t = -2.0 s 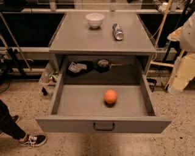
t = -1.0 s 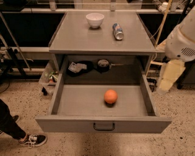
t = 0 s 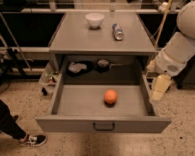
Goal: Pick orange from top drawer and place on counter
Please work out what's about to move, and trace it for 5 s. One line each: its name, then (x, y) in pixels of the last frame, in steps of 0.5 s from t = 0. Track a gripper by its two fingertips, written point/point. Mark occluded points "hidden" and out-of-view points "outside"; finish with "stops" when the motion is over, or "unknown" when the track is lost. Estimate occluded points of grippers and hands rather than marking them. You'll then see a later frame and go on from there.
robot gripper: (153, 103)/(147, 67) (138, 94)/(133, 61) (128, 88)/(124, 55) (120, 87)/(117, 54) (112, 94)/(112, 64) (107, 99)/(109, 71) (106, 99)/(108, 72) (109, 105)/(111, 80) (111, 105)/(113, 84) (110, 103)/(111, 86) (110, 100)/(110, 89)

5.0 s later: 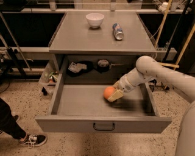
orange: (110, 94) (114, 90) (125, 78) (134, 55) (131, 38) (127, 21) (127, 10) (131, 9) (138, 6) (141, 18) (138, 29)
robot gripper: (110, 100)/(110, 89) (113, 97)/(113, 85) (123, 86)/(124, 73) (131, 64)/(132, 50) (128, 47)/(129, 34) (123, 30)/(125, 18) (122, 20)/(125, 8) (126, 19)/(128, 7) (133, 15)/(138, 4) (136, 25)/(142, 15) (133, 36)/(139, 26)

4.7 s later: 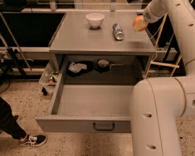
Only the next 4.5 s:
orange: (140, 23) (136, 32) (135, 35) (135, 35) (139, 37) stops
robot gripper: (135, 30)/(141, 20) (131, 38)/(138, 29) (130, 41)/(136, 32) (130, 41)/(136, 32) (125, 44)/(143, 29) (127, 45)/(144, 29) (130, 43)/(148, 25) (133, 41)/(151, 20) (133, 37)/(151, 15) (145, 40)/(157, 17)

